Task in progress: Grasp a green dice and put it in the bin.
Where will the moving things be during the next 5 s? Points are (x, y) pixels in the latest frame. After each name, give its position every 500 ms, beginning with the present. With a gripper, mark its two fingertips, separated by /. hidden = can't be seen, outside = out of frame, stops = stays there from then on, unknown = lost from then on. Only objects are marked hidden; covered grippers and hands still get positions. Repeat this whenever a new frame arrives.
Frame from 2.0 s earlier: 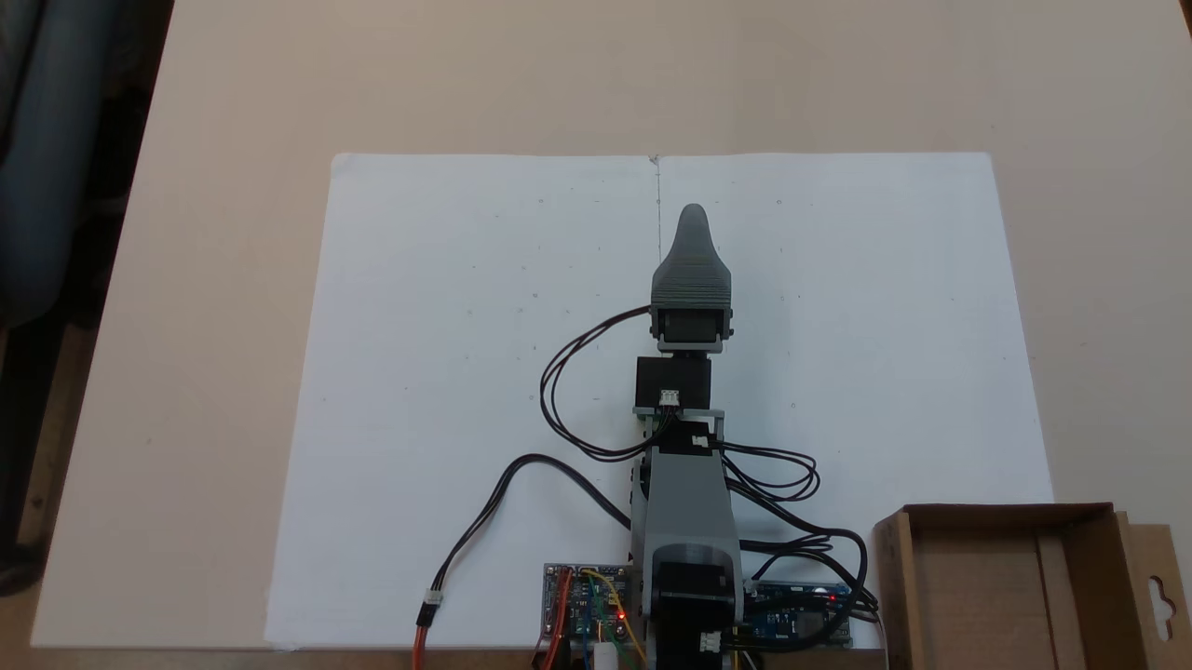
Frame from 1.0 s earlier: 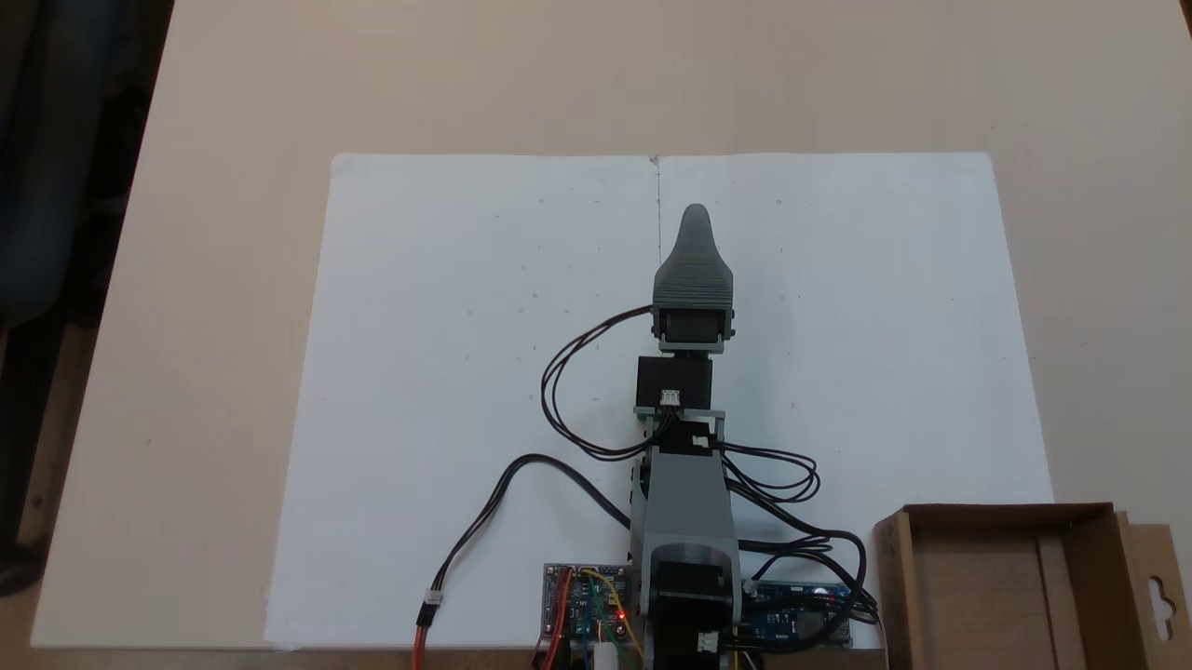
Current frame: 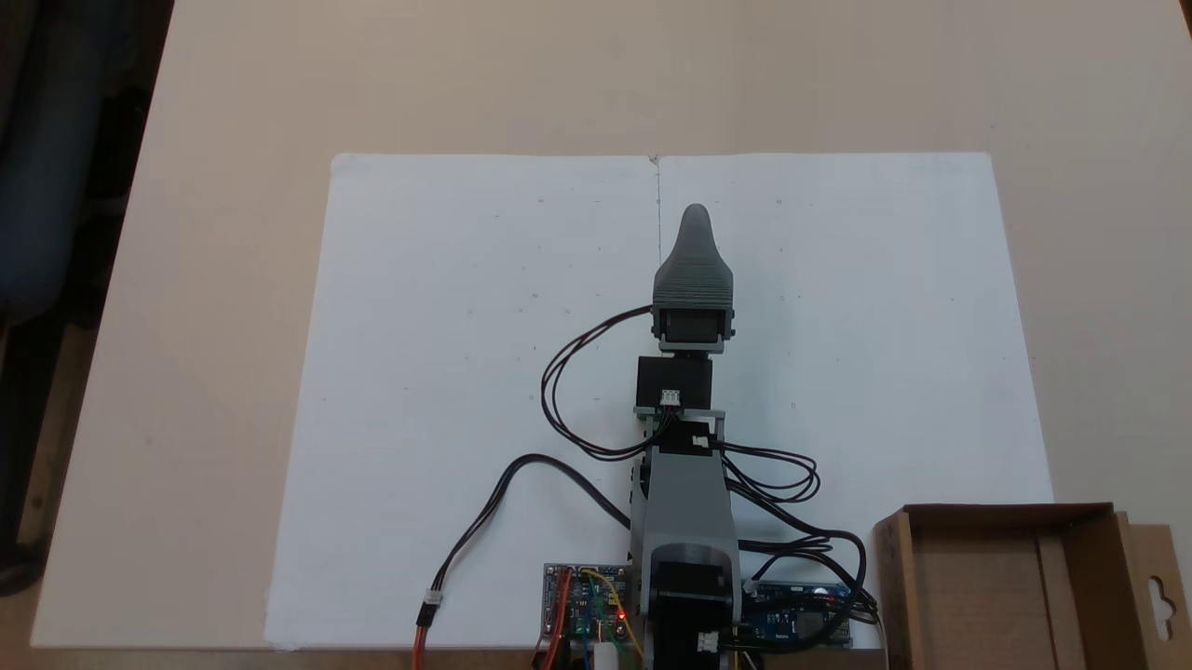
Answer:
gripper: (694, 220)/(695, 218) (708, 117)/(707, 153) (652, 140)/(656, 204) (682, 190)/(672, 264) (685, 249)/(675, 322) (670, 275)/(665, 347) (666, 284)/(661, 353) (660, 298)/(658, 365) (657, 308)/(655, 373) stops

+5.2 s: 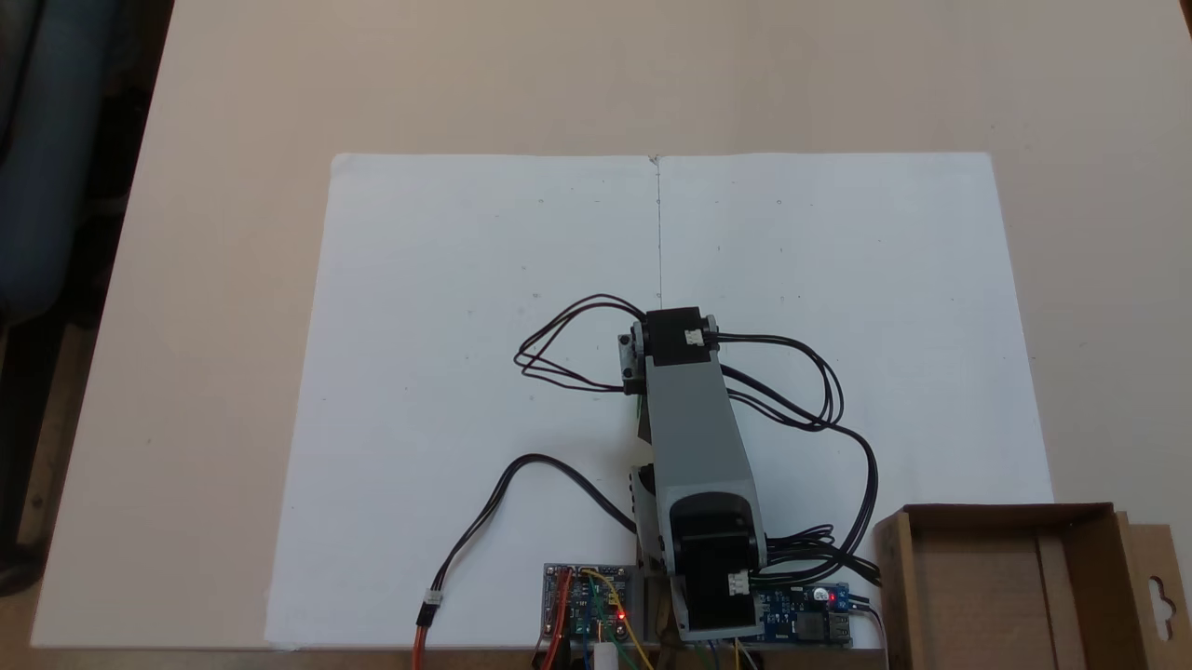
gripper: (658, 317)/(653, 381) (657, 321)/(653, 383) (656, 319)/(652, 379) (654, 341)/(651, 377) (665, 316)/(660, 347) (853, 188)/(833, 221) (1102, 442)/(1061, 463) (1117, 560)/(1073, 573) outside/(1133, 535) (1128, 184)/(1062, 230) (802, 13)/(777, 92)

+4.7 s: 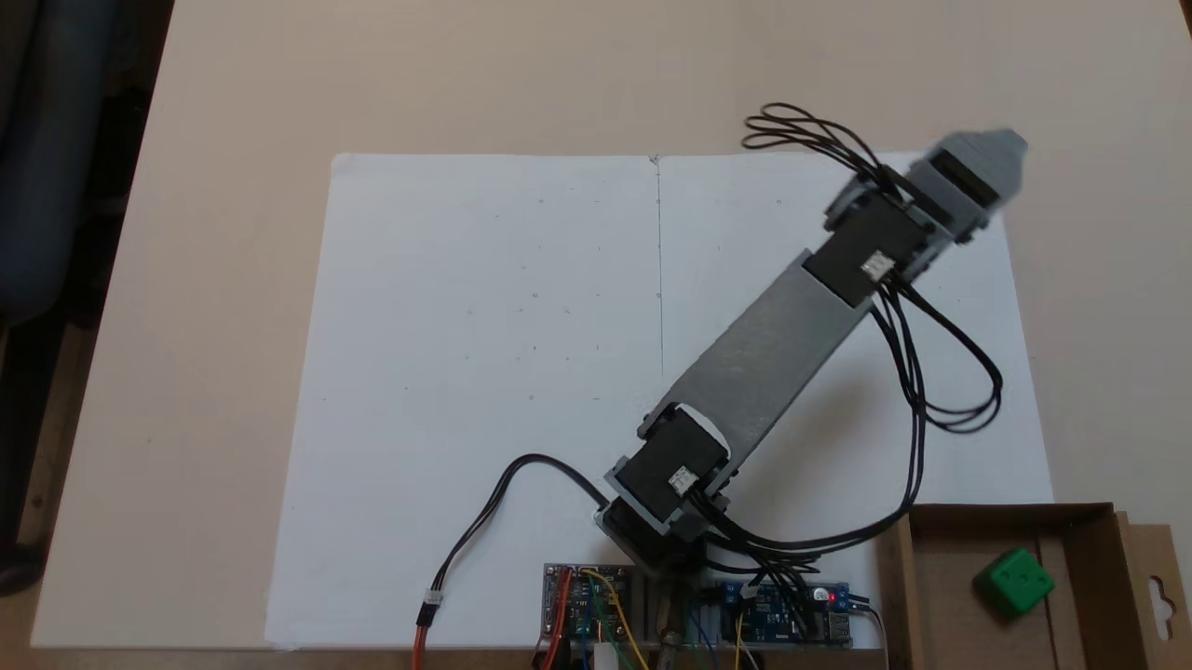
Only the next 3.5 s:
gripper: (1011, 70)/(957, 137) (670, 24)/(664, 103) (701, 25)/(690, 103) (698, 60)/(686, 133) (692, 135)/(682, 195) (692, 153)/(682, 199) (688, 205)/(679, 237) (696, 216)/(685, 219)

